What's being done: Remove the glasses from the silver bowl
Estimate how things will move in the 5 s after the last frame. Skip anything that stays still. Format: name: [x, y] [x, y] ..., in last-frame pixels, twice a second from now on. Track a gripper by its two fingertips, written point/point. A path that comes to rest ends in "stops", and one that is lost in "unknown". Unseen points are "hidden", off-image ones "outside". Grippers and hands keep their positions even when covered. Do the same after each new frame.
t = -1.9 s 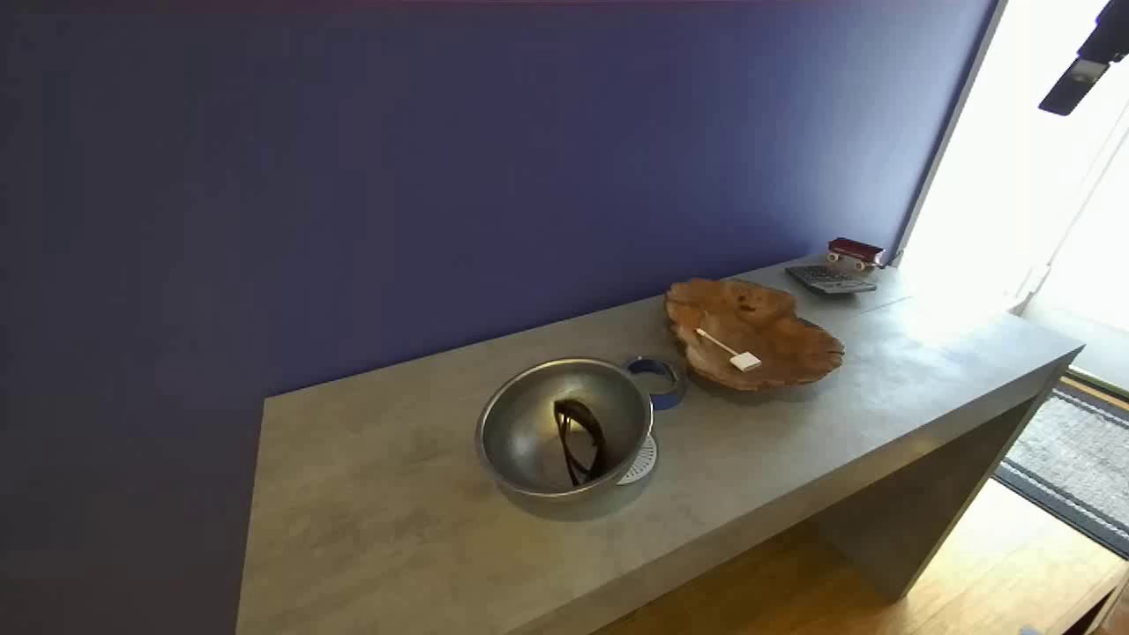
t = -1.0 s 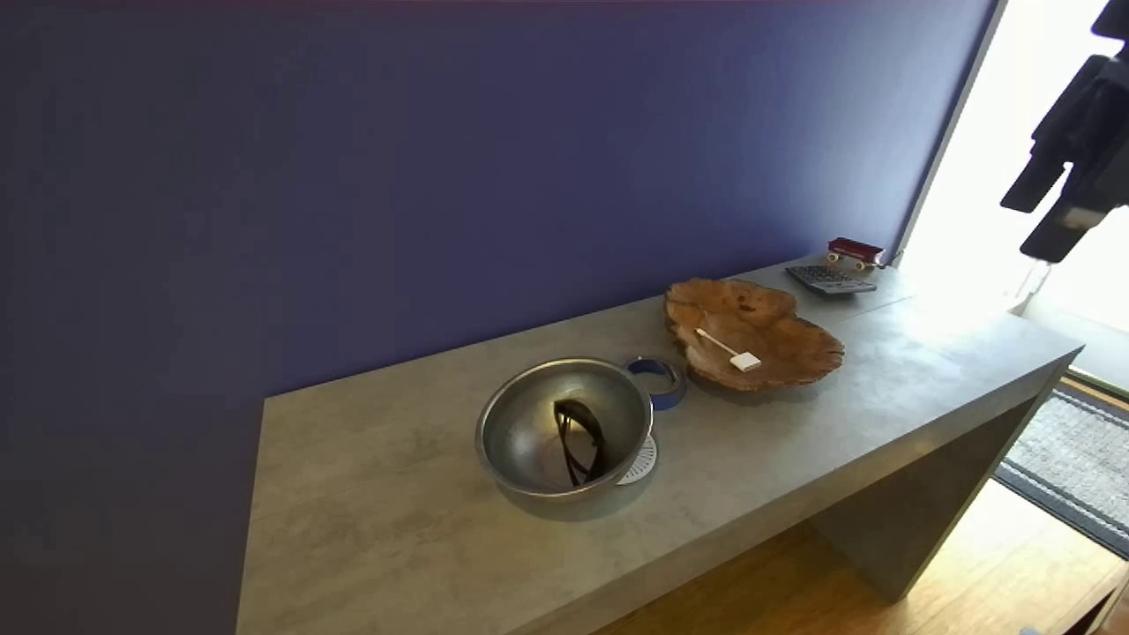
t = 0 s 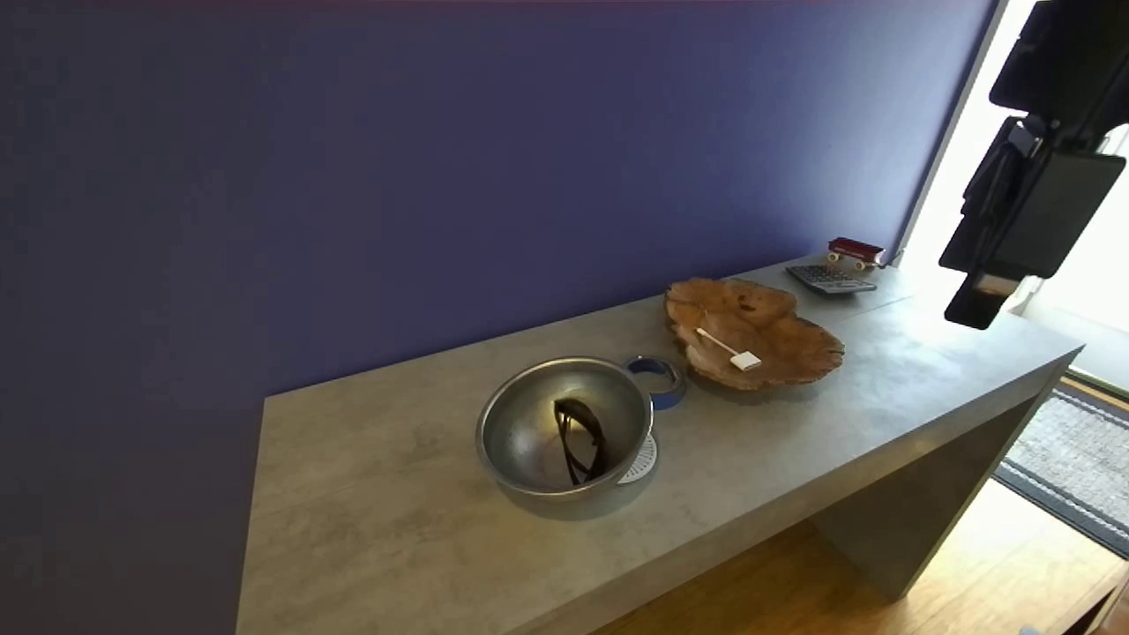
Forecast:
black glasses: [580, 441] [580, 441] [580, 441] [580, 441] [580, 441] [580, 441] [580, 441] [583, 442] [583, 445] [576, 448] [560, 400]
gripper: [955, 271]/[963, 322] [917, 273]/[904, 328] [756, 278]/[715, 324] [646, 356]/[591, 414] [638, 361]/[577, 410] [609, 413]/[545, 451] [588, 400]/[534, 434] [599, 381]/[548, 418] [608, 408]/[575, 433] [592, 424]/[584, 429] [572, 390]/[564, 395]

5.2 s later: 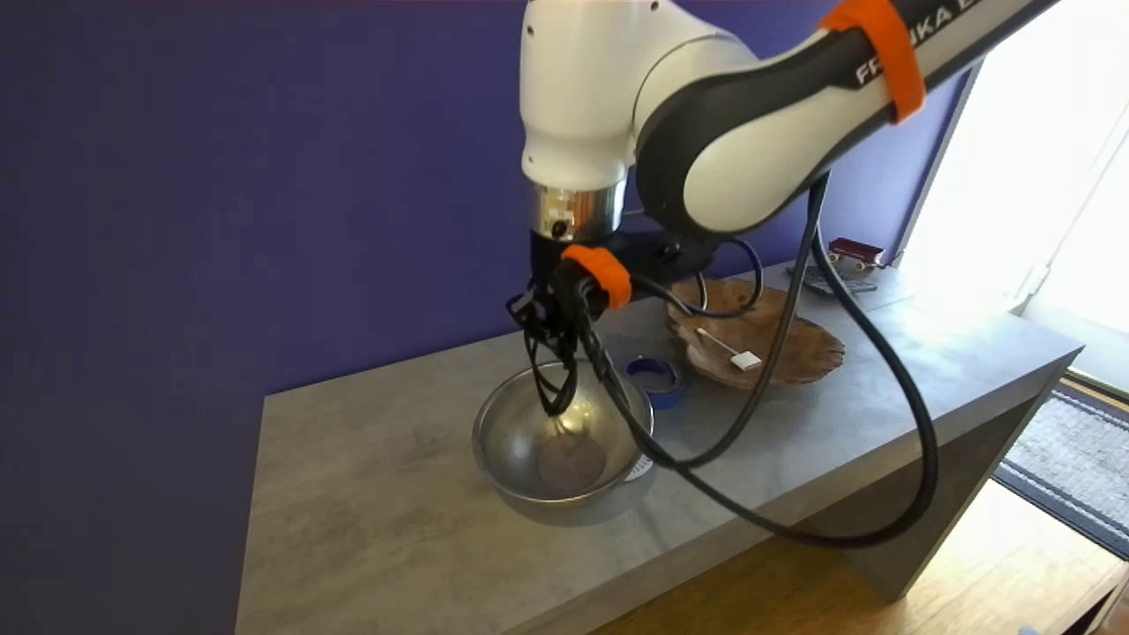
black glasses: [550, 370] [638, 291] [704, 293] [745, 288] [794, 285] [830, 282] [854, 266] [878, 254] [909, 257] [937, 270] [947, 288]
gripper: [569, 347]/[560, 350] [653, 268]/[644, 272] [729, 275]/[720, 279] [743, 271]/[735, 274] [832, 274]/[825, 276] [836, 273]/[829, 275] [870, 251]/[865, 254] [882, 245]/[878, 247] [913, 242]/[911, 245] [936, 264]/[935, 267] [940, 280]/[938, 287]

